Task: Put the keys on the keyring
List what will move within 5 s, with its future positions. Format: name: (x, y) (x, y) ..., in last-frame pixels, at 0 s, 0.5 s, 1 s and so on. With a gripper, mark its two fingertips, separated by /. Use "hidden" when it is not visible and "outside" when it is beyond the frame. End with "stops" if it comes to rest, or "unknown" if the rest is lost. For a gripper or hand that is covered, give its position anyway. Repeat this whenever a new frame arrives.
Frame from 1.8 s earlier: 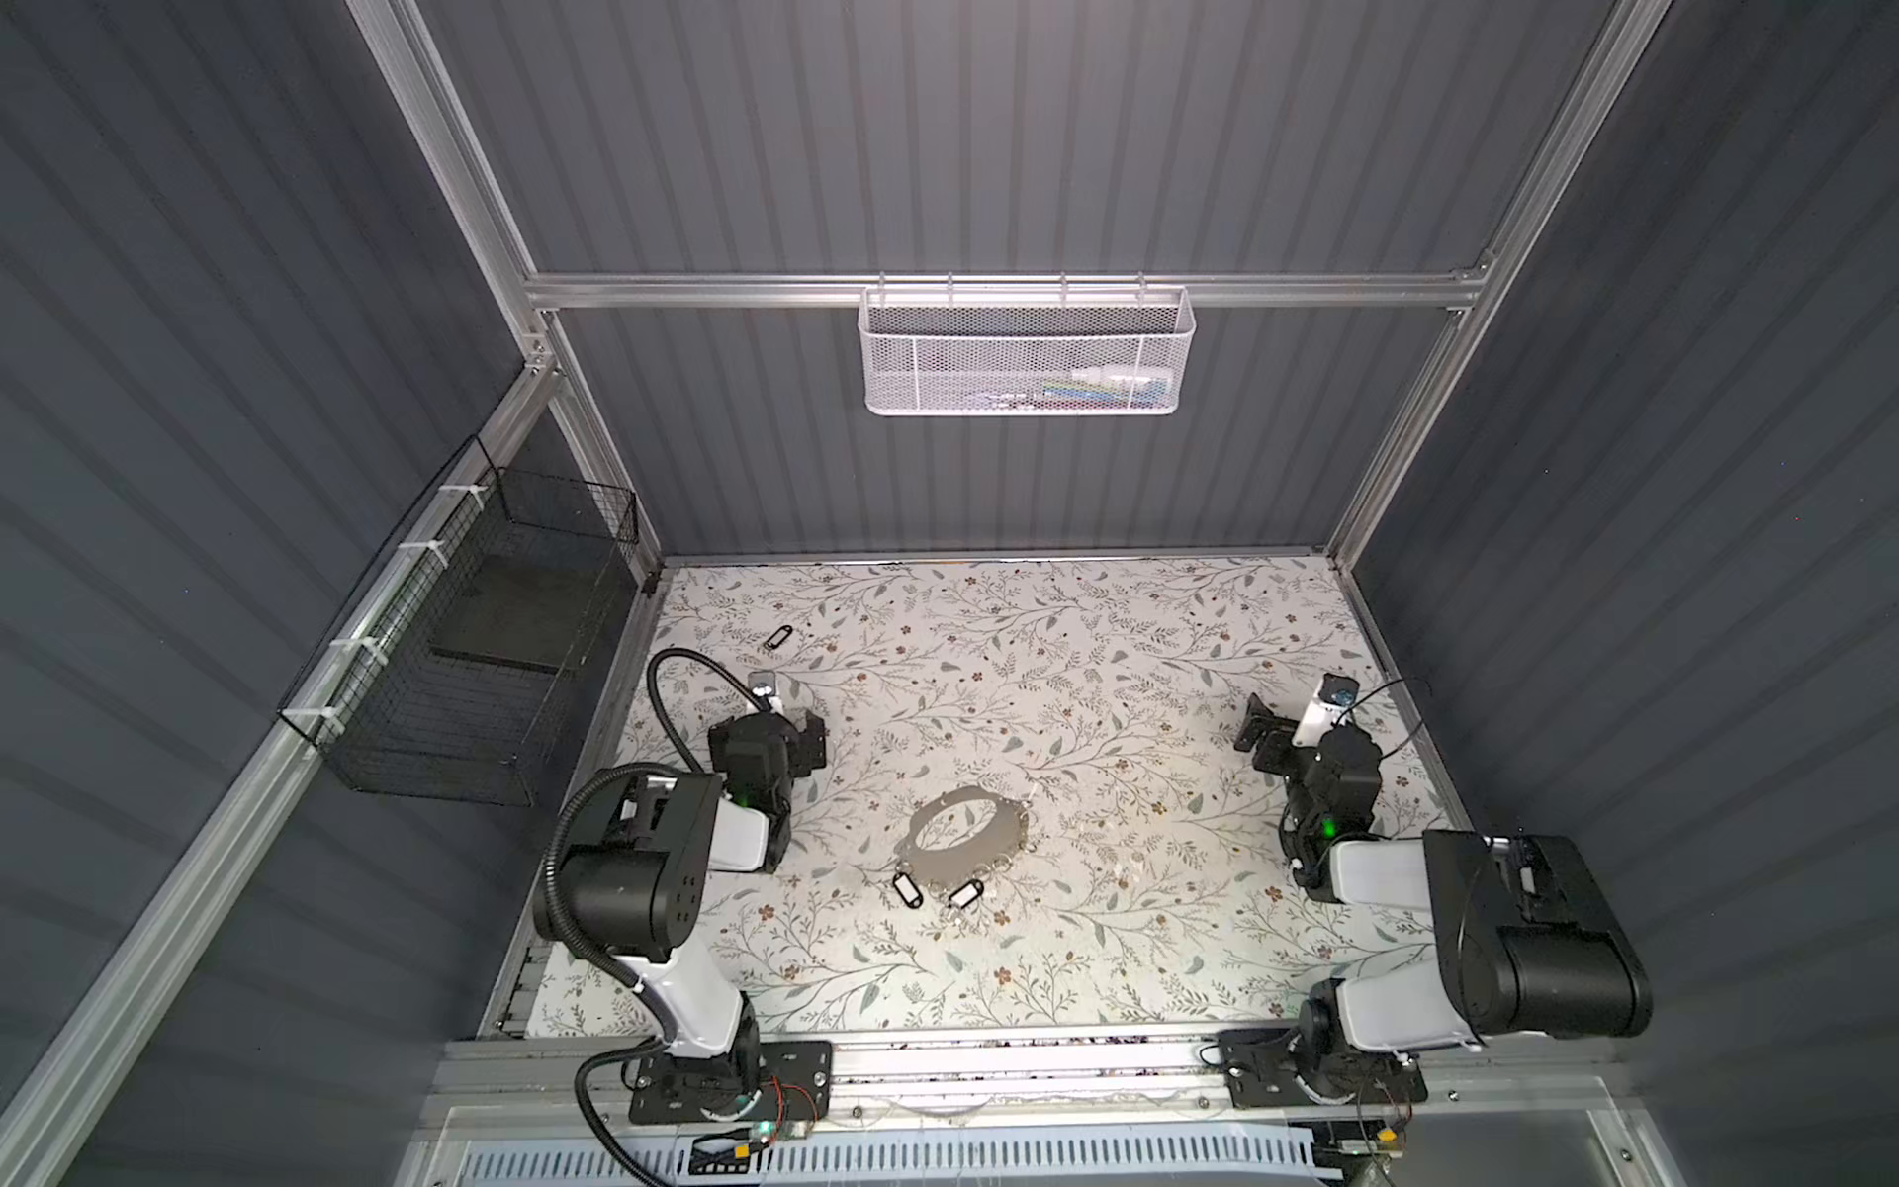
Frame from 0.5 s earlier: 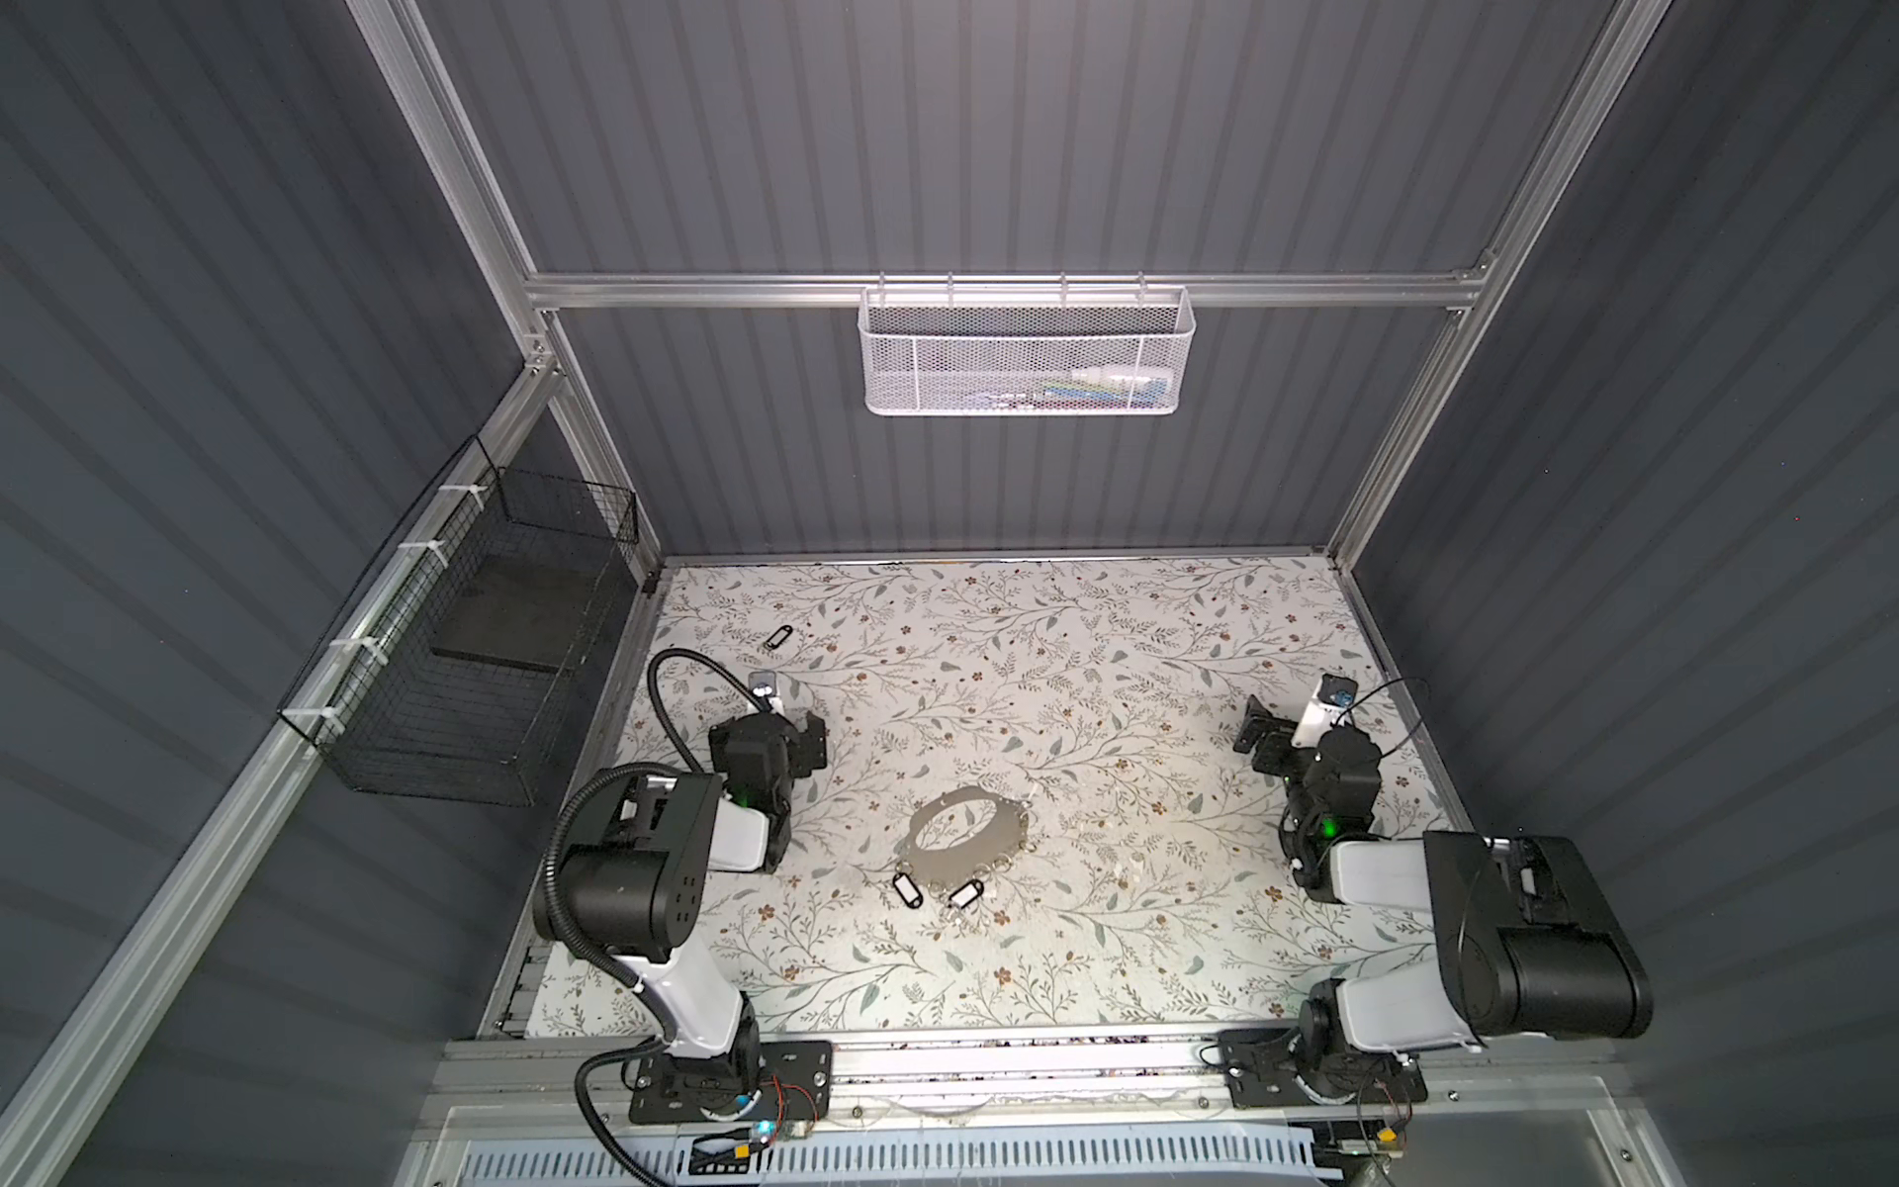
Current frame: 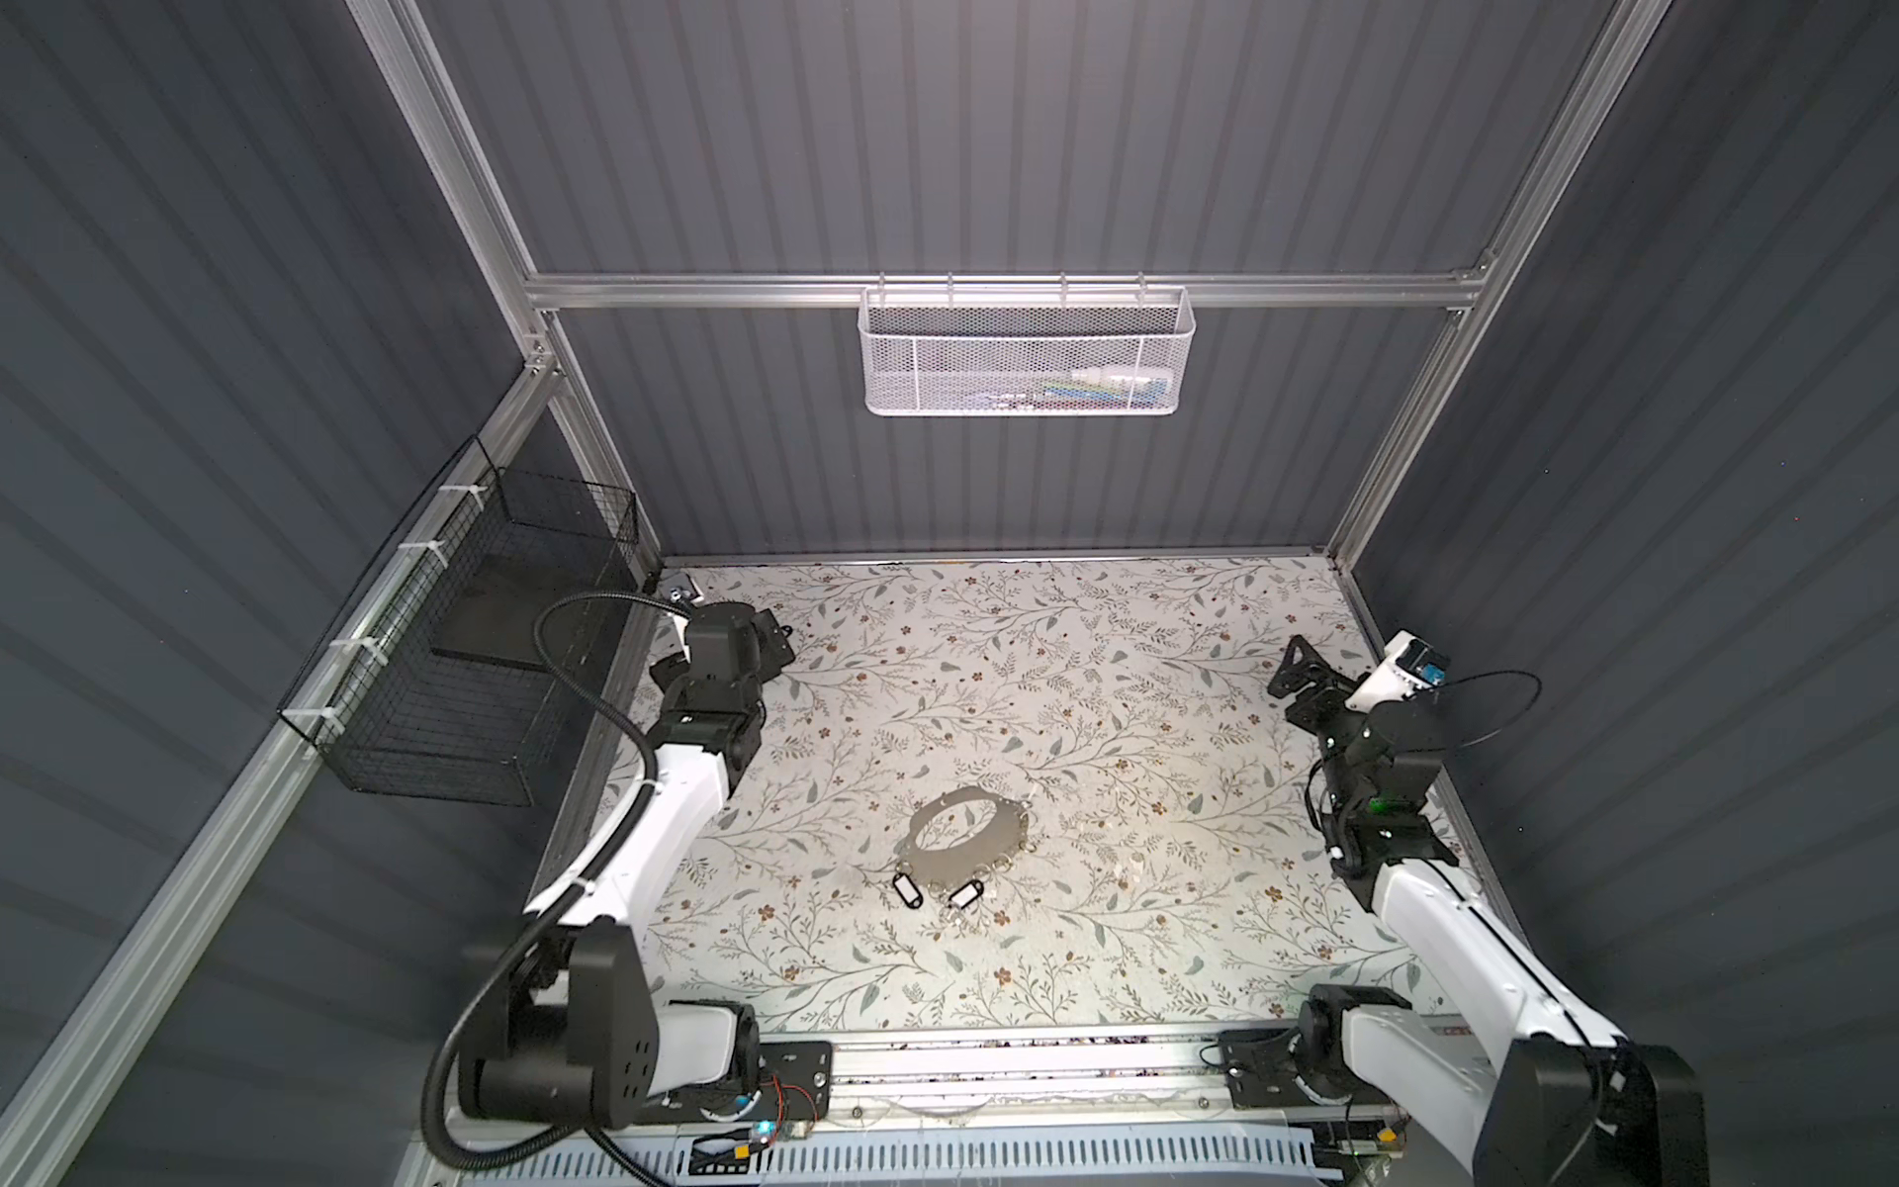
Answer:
large flat metal keyring with tags: (961, 840) (961, 840) (961, 840) (961, 840) (961, 840) (961, 840) (961, 840) (958, 837) (958, 828) (983, 802) (1019, 768)
robot's left gripper: (685, 657)/(758, 622) (824, 754)/(876, 745) (941, 846)/(973, 859) (966, 858)/(995, 875) (961, 833)/(991, 848) (907, 848)/(940, 855) (894, 864)/(927, 871) (896, 863)/(929, 869) (896, 861)/(929, 867) (926, 768)/(963, 776) (994, 698)/(1022, 710)
robot's right gripper: (1296, 640)/(1359, 674) (1229, 659)/(1270, 687) (1162, 694)/(1209, 709) (1139, 705)/(1187, 716) (1088, 754)/(1131, 753) (994, 863)/(1010, 859) (977, 865)/(991, 863) (974, 871)/(984, 869) (980, 862)/(981, 862) (1017, 789)/(1017, 789) (1080, 699)/(1081, 698)

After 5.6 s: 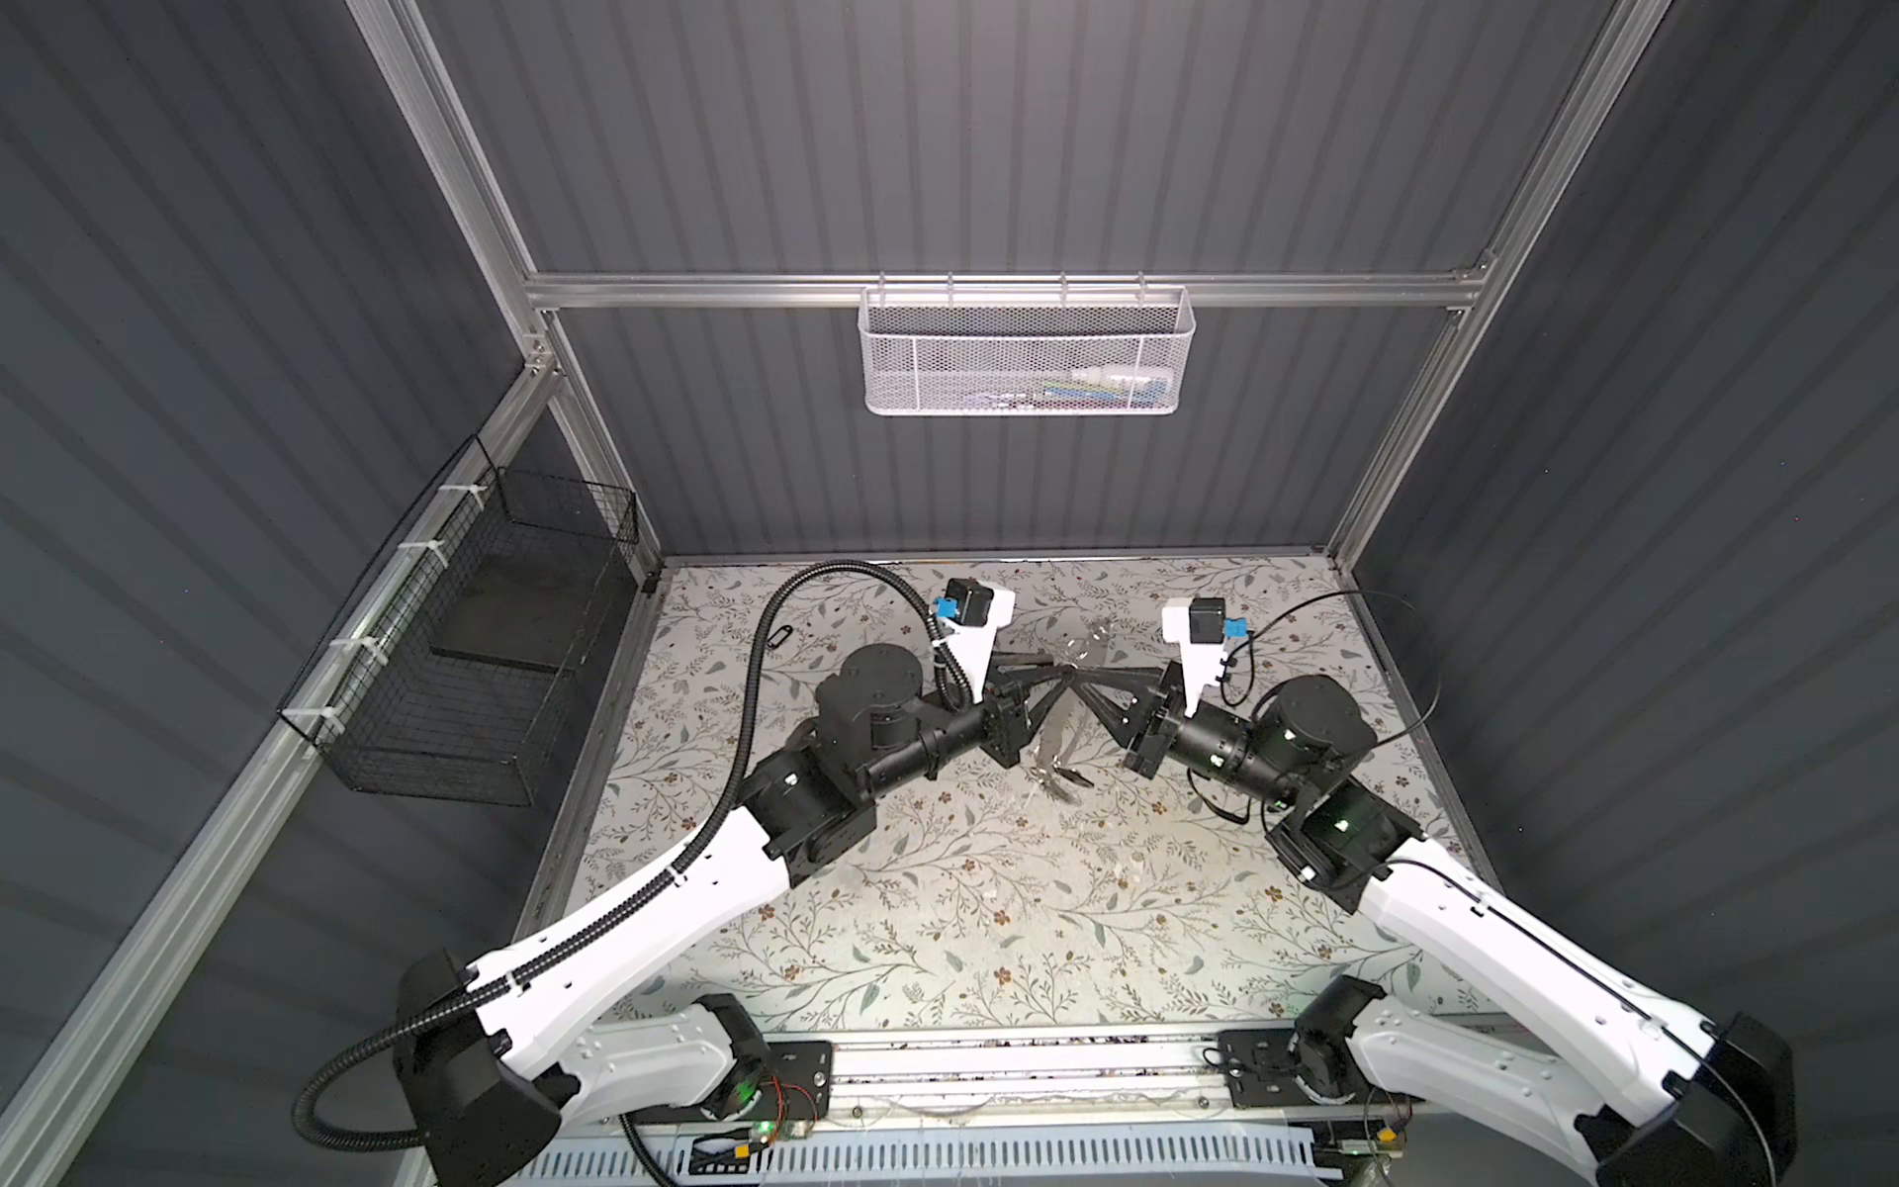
large flat metal keyring with tags: (1062, 727) (1059, 729) (1056, 731) (1053, 733) (1049, 747) (1045, 761) (1043, 771) (1053, 769) (1058, 775) (1057, 763) (1044, 729)
robot's left gripper: (1054, 662)/(1073, 673) (1063, 664)/(1070, 668) (1065, 667)/(1066, 668) (1048, 684)/(1050, 685) (1040, 714)/(1041, 715) (1045, 720)/(1046, 721) (1047, 724)/(1047, 725) (1052, 728)/(1053, 729) (1052, 727)/(1053, 728) (1042, 696)/(1056, 710) (1041, 684)/(1054, 692)
robot's right gripper: (1071, 674)/(1071, 674) (1075, 668)/(1075, 668) (1069, 672)/(1074, 665) (1086, 685)/(1098, 672) (1065, 710)/(1069, 698) (1056, 724)/(1058, 713) (1054, 721)/(1058, 708) (1059, 727)/(1061, 713) (1058, 727)/(1058, 723) (1064, 723)/(1064, 723) (1079, 673)/(1079, 672)

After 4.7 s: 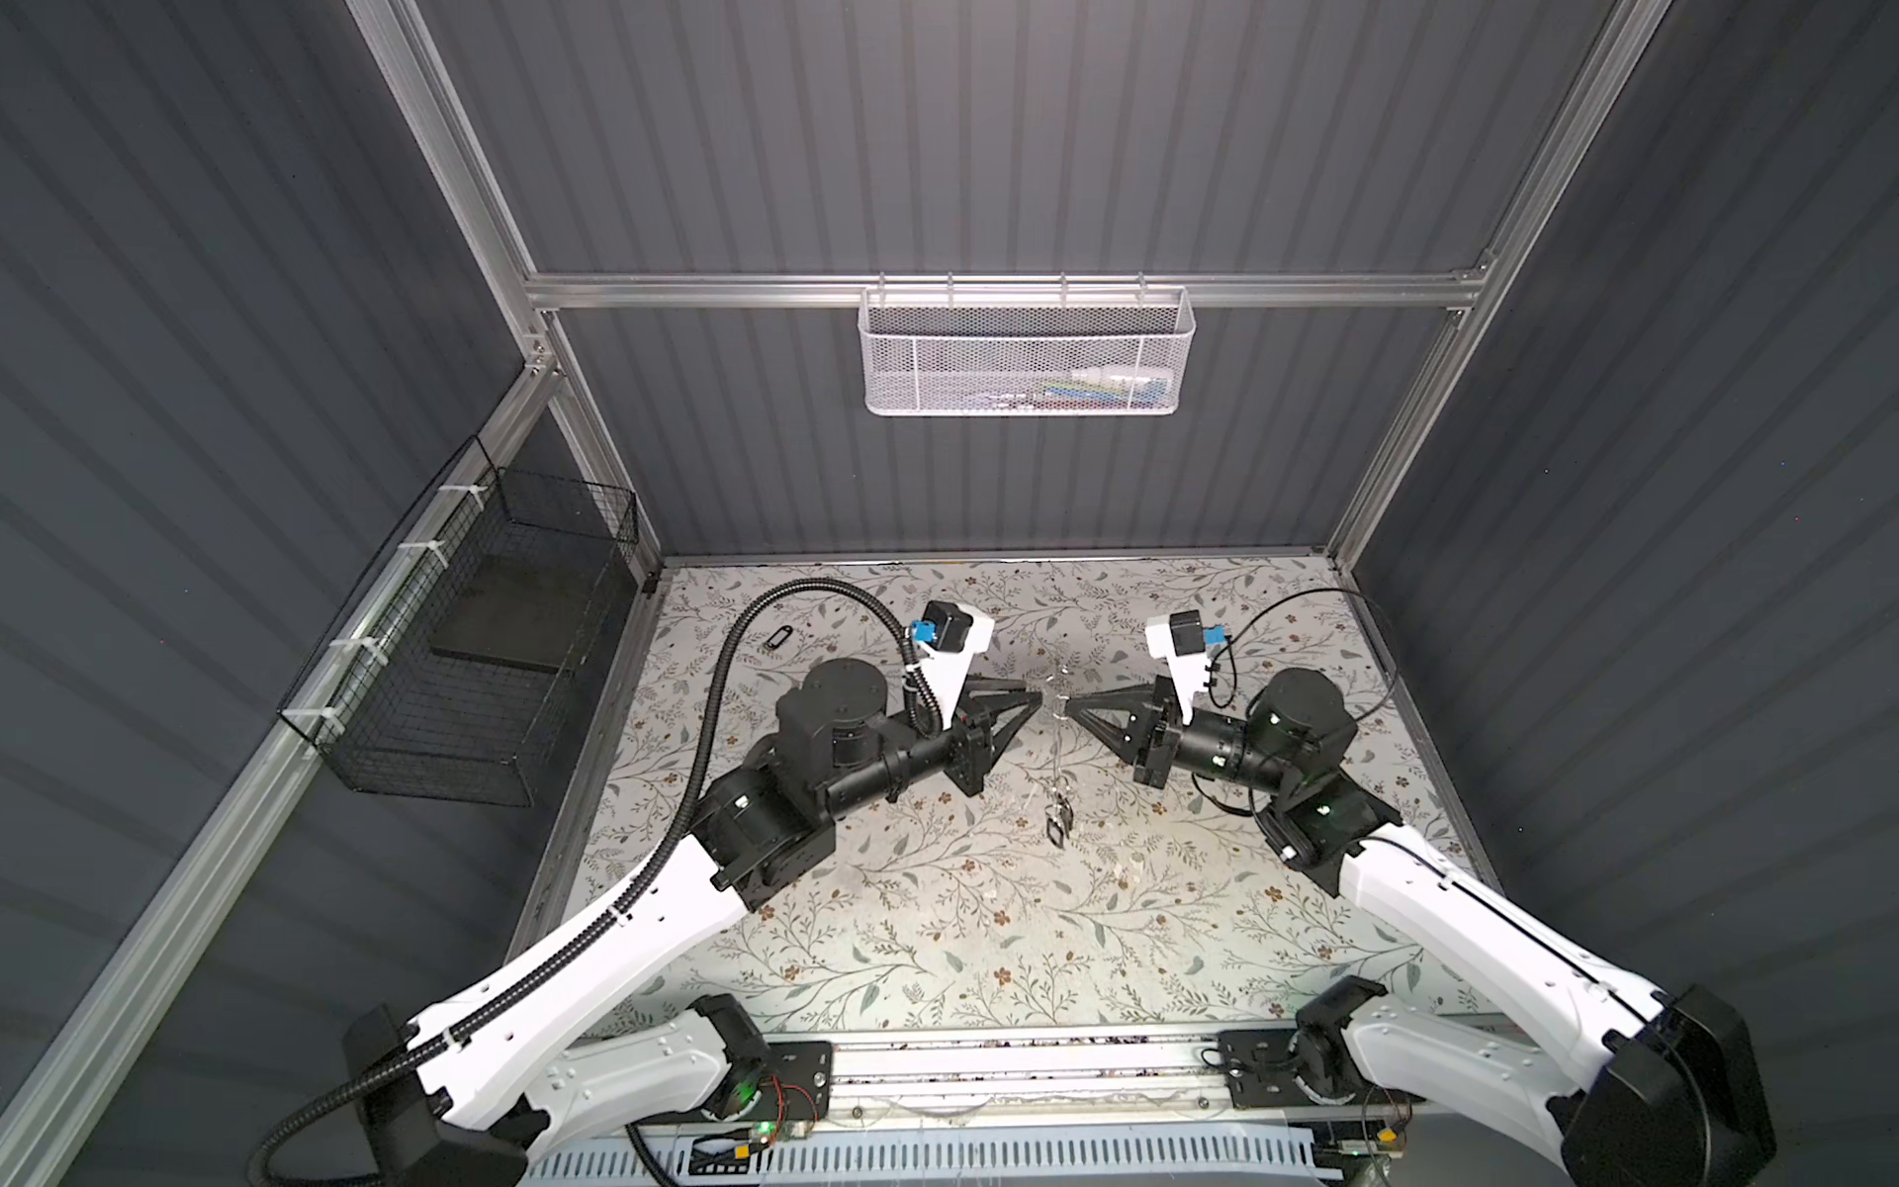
robot's left gripper: (1027, 688)/(1041, 699) (1051, 678)/(1064, 687) (1065, 678)/(1074, 684) (1071, 681)/(1072, 682) (1065, 689)/(1066, 690) (1055, 715)/(1056, 716) (1055, 731)/(1056, 732) stops

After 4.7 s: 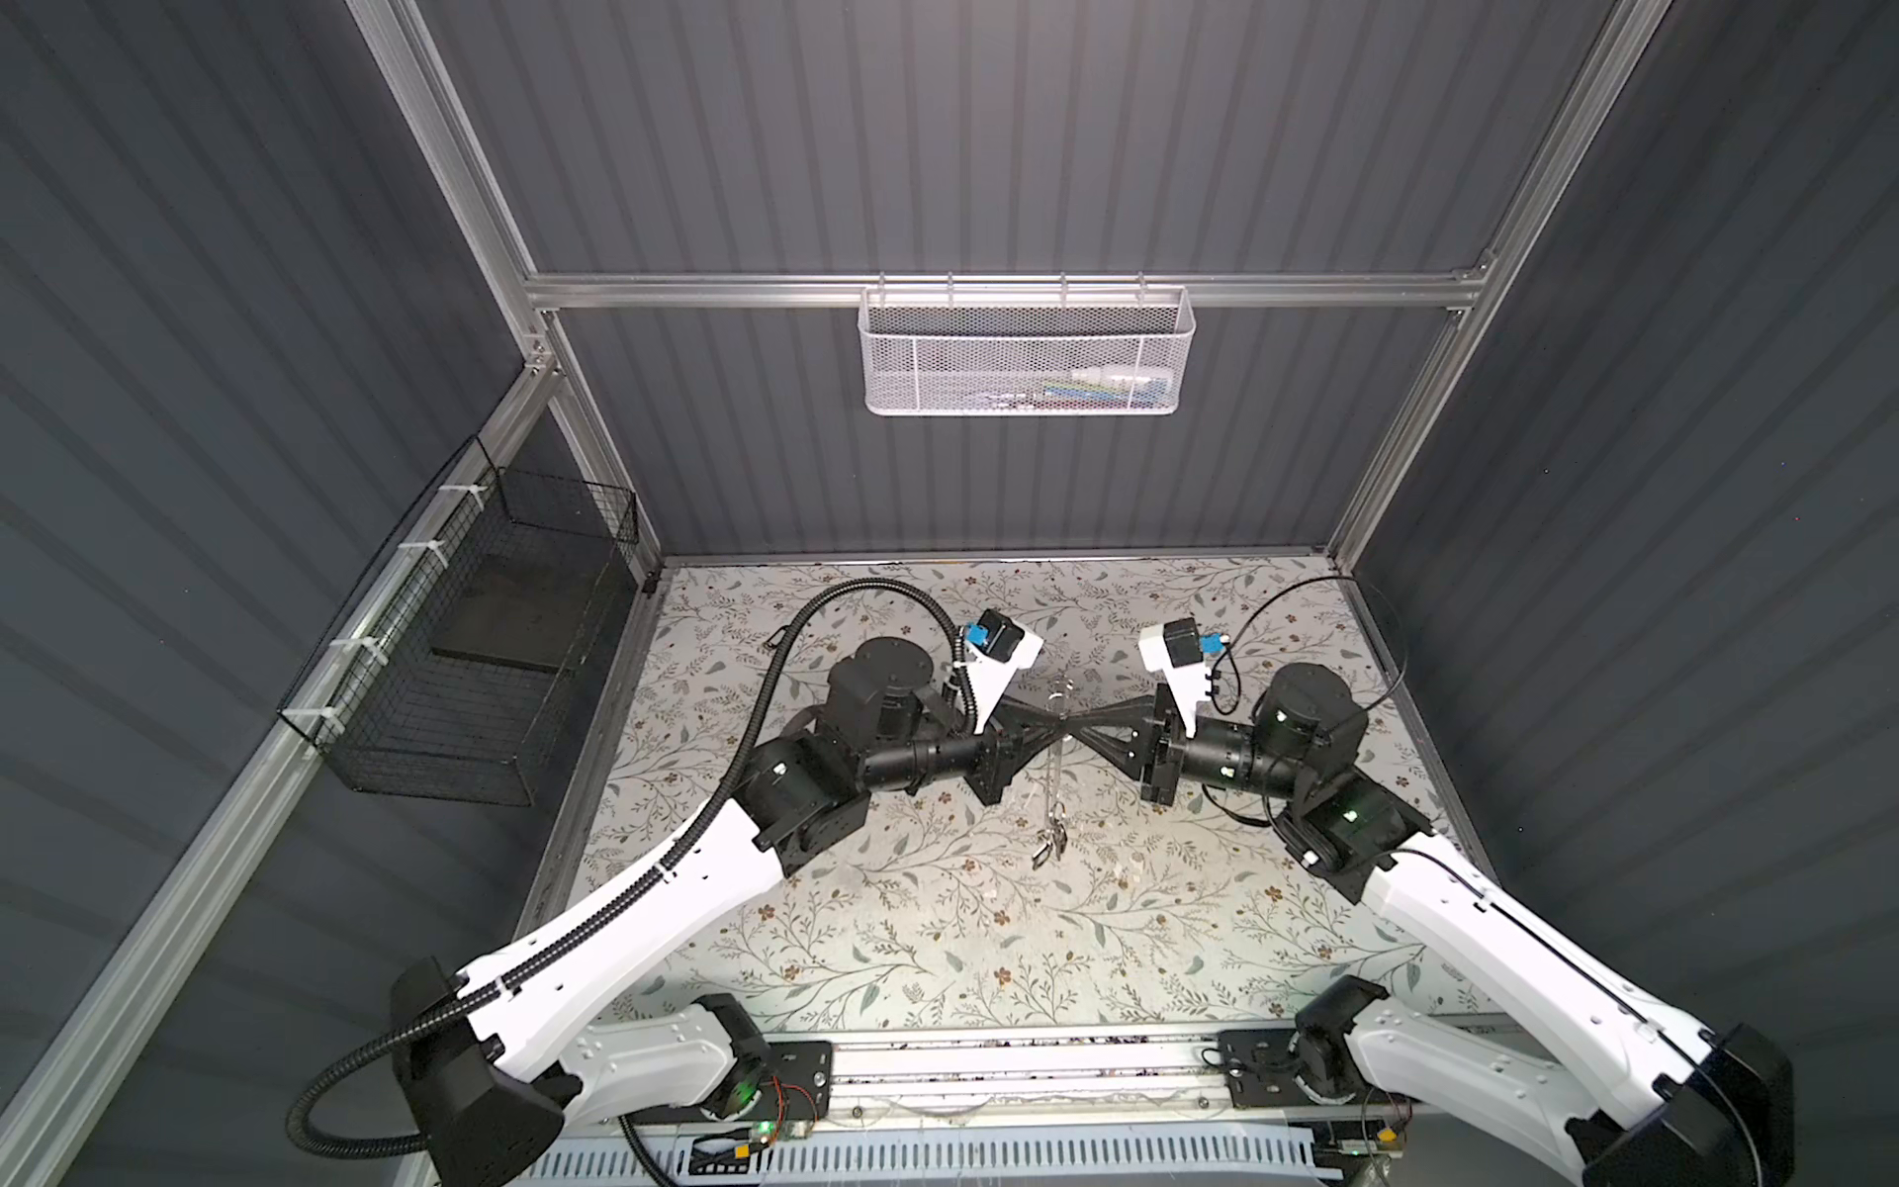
large flat metal keyring with tags: (1056, 772) (1059, 772) (1059, 773) (1059, 774) (1064, 779) (1024, 741) (904, 646) (837, 615) (811, 625) (788, 640) (823, 691)
robot's left gripper: (1063, 726)/(1067, 730) (1064, 727)/(1068, 732) (1064, 730)/(1072, 738) (1067, 732)/(1068, 733) (1067, 736)/(1068, 737) (1033, 711)/(1034, 712) (878, 610)/(879, 611) (769, 574)/(770, 573) (752, 574)/(753, 573) (775, 652)/(776, 651) (817, 711)/(818, 710)
robot's right gripper: (1066, 724)/(1066, 724) (1069, 724)/(1069, 724) (1070, 724)/(1070, 724) (1071, 725)/(1072, 724) (1100, 721)/(1116, 690) (1100, 713)/(1135, 677) (1109, 724)/(1147, 688) (1109, 737)/(1147, 701) stops

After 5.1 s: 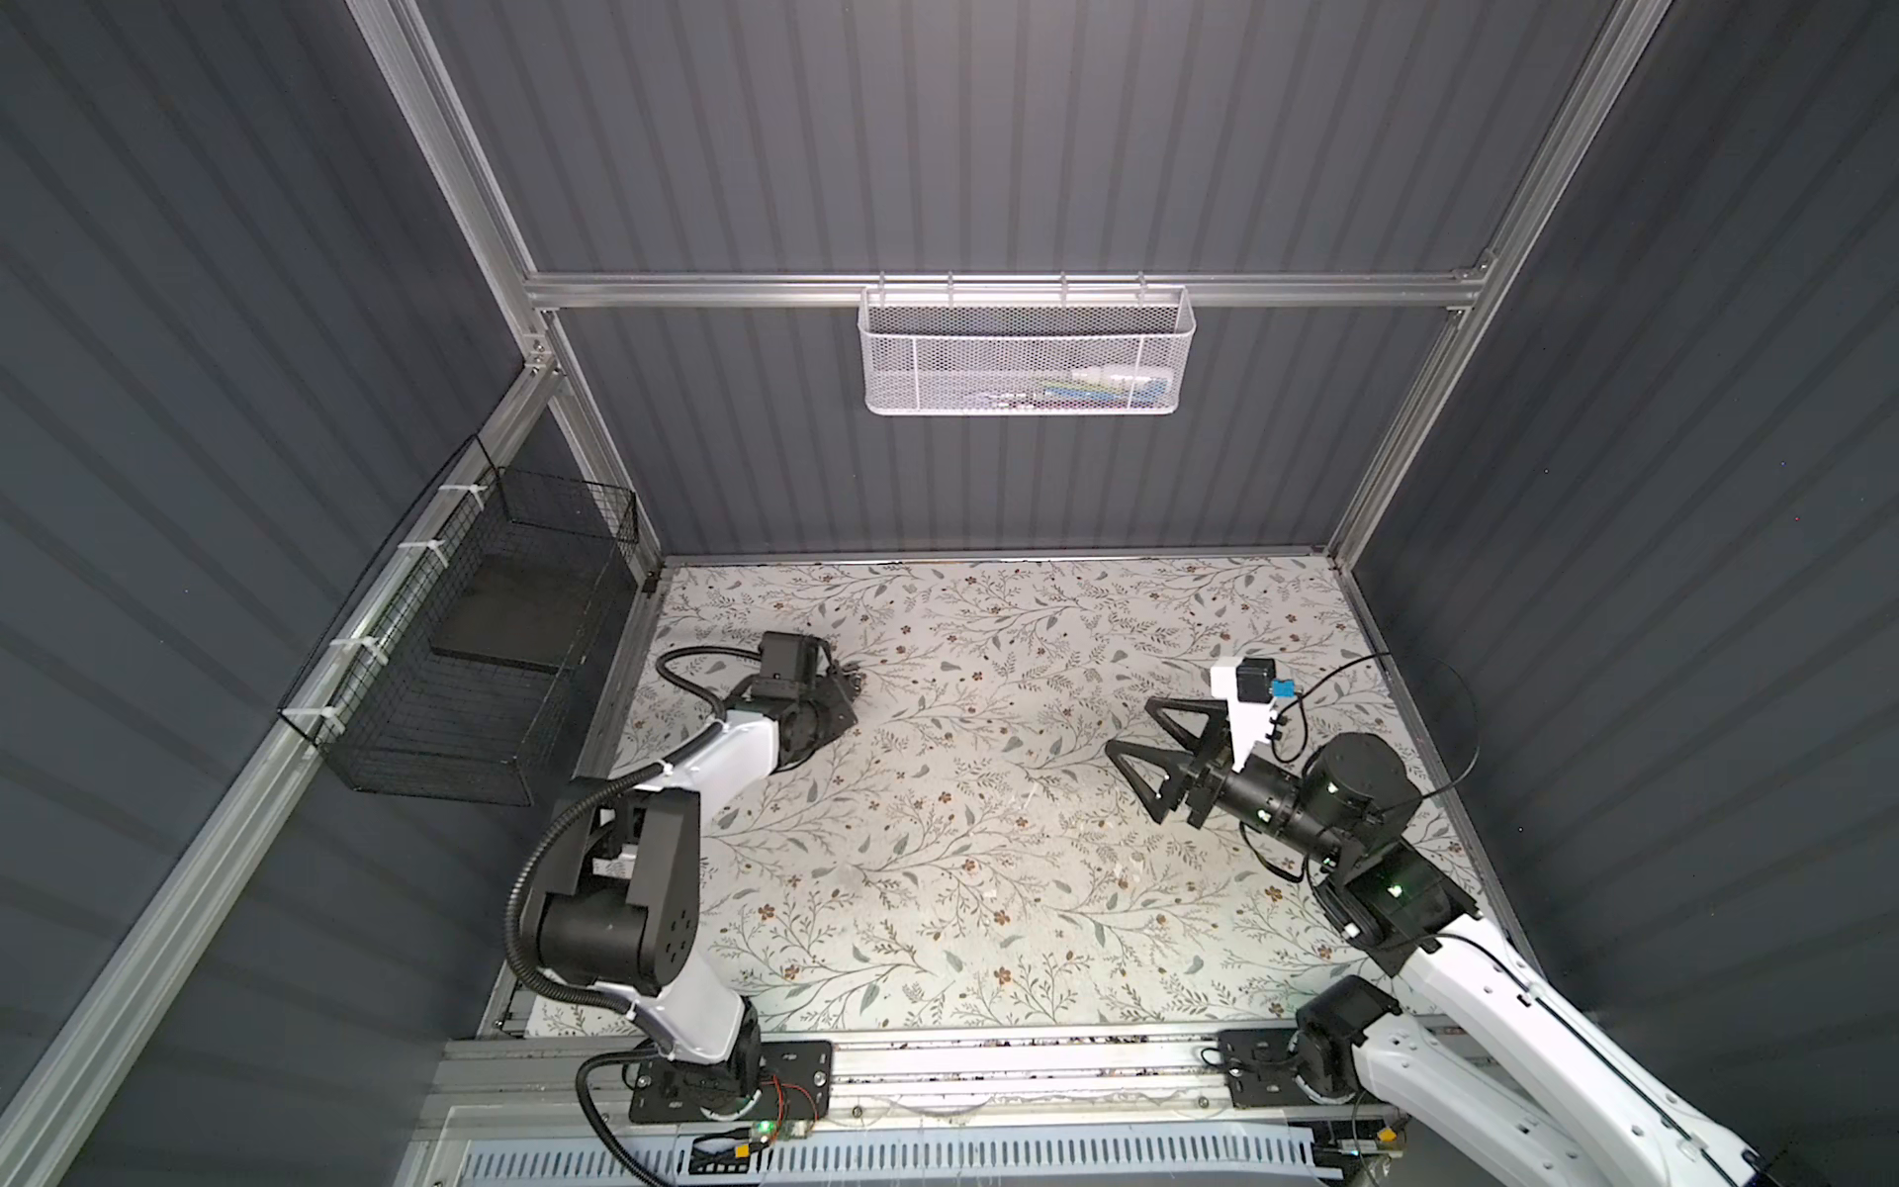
large flat metal keyring with tags: (828, 697) (920, 778) (1027, 810) (983, 720) (913, 696) (899, 715) stops
robot's left gripper: (832, 718)/(833, 717) (927, 783)/(928, 783) (1029, 796)/(1030, 796) (968, 701)/(969, 701) (904, 689)/(905, 689) (896, 711)/(897, 711) (900, 709)/(901, 709) (900, 710)/(902, 710) (895, 705)/(896, 705) stops
robot's right gripper: (1110, 743)/(1147, 704) (1111, 742)/(1149, 704) (1122, 725)/(1171, 697) (1123, 715)/(1181, 701) (1042, 774)/(1077, 764) (984, 787)/(1010, 781) (1007, 821)/(1034, 812) (1012, 855)/(1041, 842) (1019, 830)/(1034, 815) stops

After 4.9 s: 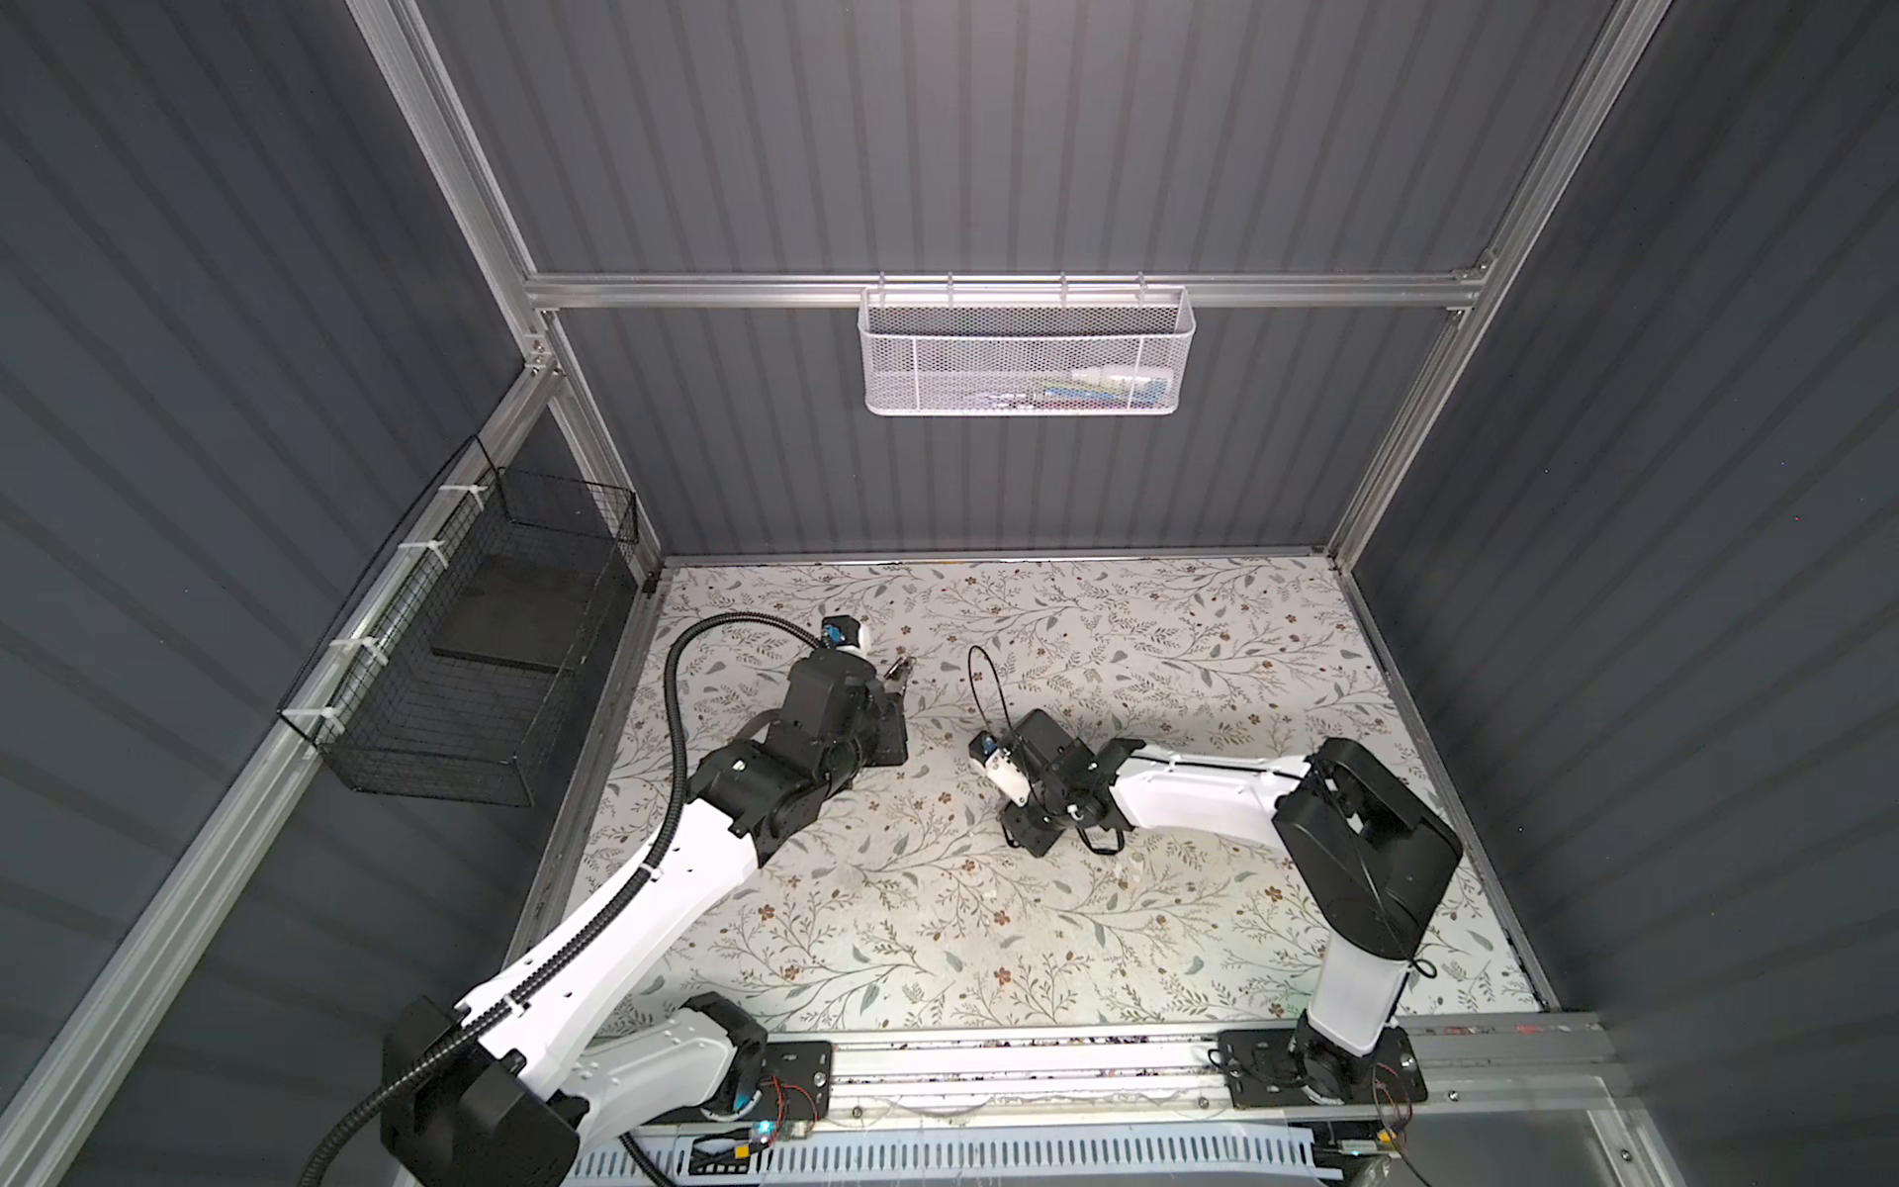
robot's right gripper: (1009, 827)/(1024, 810) (994, 821)/(1003, 808) (1000, 809)/(1001, 808) (1011, 796)/(1011, 795) (1079, 851)/(1079, 851) (1098, 892)/(1098, 892) (1086, 866)/(1086, 865) stops

